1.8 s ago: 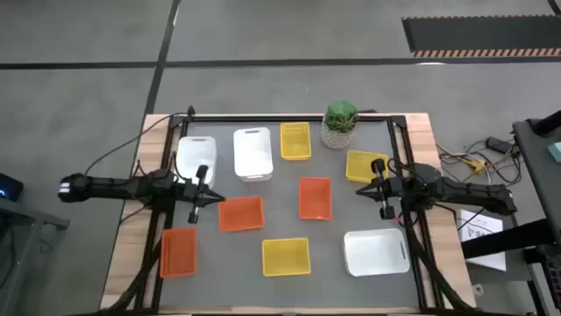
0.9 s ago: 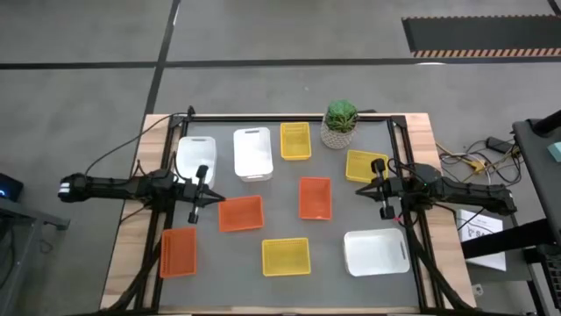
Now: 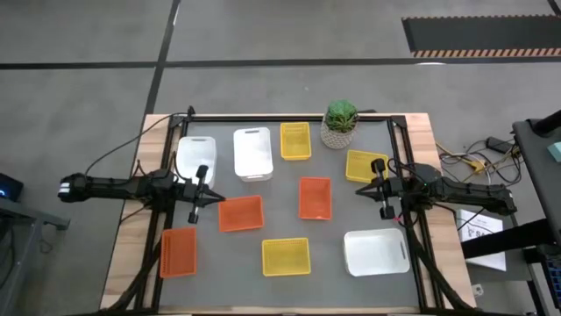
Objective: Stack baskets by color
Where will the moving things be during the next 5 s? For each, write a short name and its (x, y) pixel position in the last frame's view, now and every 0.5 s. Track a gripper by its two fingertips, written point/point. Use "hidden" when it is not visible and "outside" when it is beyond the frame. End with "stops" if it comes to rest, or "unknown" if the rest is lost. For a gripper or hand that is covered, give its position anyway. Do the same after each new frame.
robot's left gripper: (226, 201)/(226, 201) (226, 201)/(226, 201) (226, 201)/(226, 201) (223, 194)/(223, 194) (205, 182)/(205, 182) (206, 182)/(206, 182) (229, 166)/(229, 166) (244, 177)/(244, 177) (210, 193)/(211, 195) (208, 179)/(208, 190) (201, 181)/(201, 192)
robot's right gripper: (354, 194)/(354, 194) (354, 194)/(354, 194) (354, 194)/(354, 194) (354, 193)/(354, 193) (355, 193)/(355, 192) (360, 175)/(360, 175) (363, 167)/(363, 167) (351, 166)/(351, 166) stops

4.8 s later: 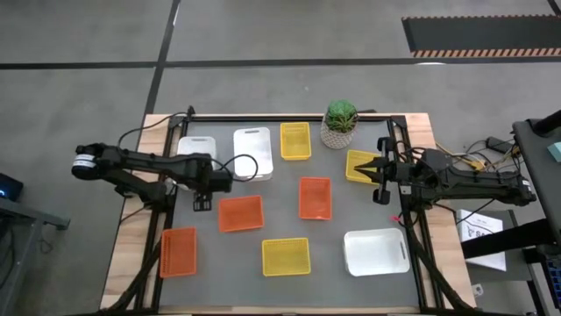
white plastic basket: (196, 162) (195, 163) (194, 161) (201, 145) (228, 134) (239, 139) (248, 143) (249, 143) (252, 146) (253, 149) (253, 150)
robot's left gripper: (207, 179)/(207, 190) (201, 184)/(201, 192) (201, 186)/(201, 186) (211, 172)/(211, 172) (242, 162)/(242, 162) (256, 161)/(256, 161) (259, 165)/(259, 165) (259, 165)/(259, 165) (261, 166)/(261, 166) (260, 162)/(259, 169) (284, 155)/(285, 163)

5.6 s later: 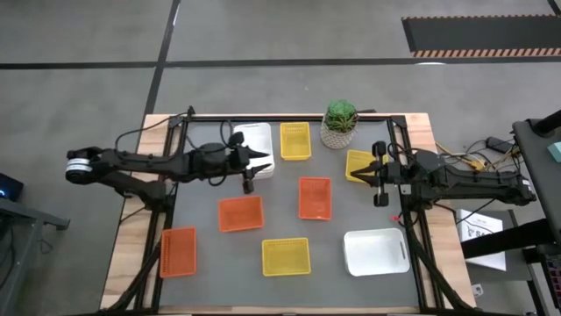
robot's left gripper: (268, 156)/(270, 163) (255, 160)/(256, 168) (249, 152)/(251, 160) (249, 152)/(251, 160) (250, 154)/(252, 162) (259, 181)/(259, 189) (258, 207)/(257, 214) (250, 218)/(249, 225) (217, 241)/(219, 245) (187, 259)/(195, 263) (188, 250)/(197, 254)
robot's right gripper: (345, 175)/(345, 175) (338, 185)/(338, 185) (315, 179)/(315, 179) (323, 189)/(323, 189) (328, 193)/(328, 193) (325, 192)/(325, 192) (323, 192)/(323, 192) (324, 194)/(324, 194) (322, 194)/(322, 194) (321, 194)/(321, 194) (326, 196)/(326, 196)

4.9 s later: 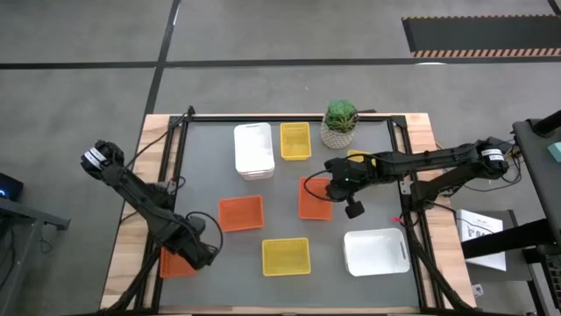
orange plastic basket: (179, 252) (179, 249) (181, 244) (213, 207) (252, 200) (291, 192) (306, 189) (317, 196) stops
robot's left gripper: (188, 252)/(198, 256) (193, 251)/(194, 252) (191, 245)/(191, 245) (221, 215)/(221, 215) (279, 191)/(279, 191) (302, 200)/(302, 200) (308, 195)/(309, 195) (309, 192)/(312, 195) (295, 209)/(295, 215) (268, 185)/(269, 192) (251, 158)/(253, 165)
robot's right gripper: (325, 196)/(325, 196) (330, 204)/(330, 204) (337, 211)/(337, 211) (340, 205)/(340, 205) (341, 203)/(341, 203) (347, 201)/(347, 201) (351, 197)/(351, 197) (350, 198)/(350, 198) (348, 200)/(348, 200) (337, 200)/(337, 200) (322, 180)/(322, 180)

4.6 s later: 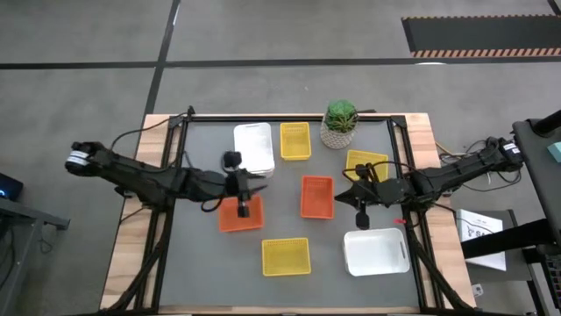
yellow plastic basket: (286, 256) (286, 256) (286, 256) (286, 256) (286, 256) (286, 256) (286, 256) (286, 257) (302, 230) (321, 196) (348, 172)
robot's left gripper: (265, 177)/(267, 184) (248, 157)/(251, 163) (240, 153)/(243, 159) (237, 152)/(240, 158) (238, 161)/(240, 167) (238, 174)/(240, 180) stops
robot's right gripper: (334, 198)/(334, 198) (320, 178)/(320, 178) (310, 186)/(311, 180) (309, 221)/(309, 212) (294, 261)/(294, 249) (282, 285)/(280, 272) (278, 281)/(278, 273) (278, 275)/(278, 275) (295, 248)/(295, 248) (308, 212)/(308, 212) (339, 184)/(339, 184)

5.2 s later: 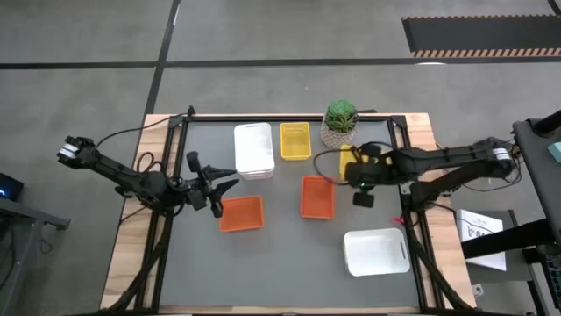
robot's left gripper: (236, 172)/(239, 178) (235, 171)/(238, 177) (235, 171)/(238, 177) (236, 172)/(238, 178) (239, 176)/(241, 183) (251, 188)/(253, 195) (256, 190)/(258, 196) (256, 191)/(258, 198) (257, 188)/(258, 194) (258, 194)/(260, 199) (251, 223)/(251, 223)
robot's right gripper: (351, 176)/(351, 176) (360, 167)/(360, 167) (358, 171)/(358, 171) (354, 174)/(356, 169) (320, 187)/(320, 184) (318, 190)/(318, 190) (320, 189)/(320, 188) (324, 187)/(324, 187) (324, 187)/(324, 187) (324, 191)/(323, 183) (324, 193)/(323, 181)

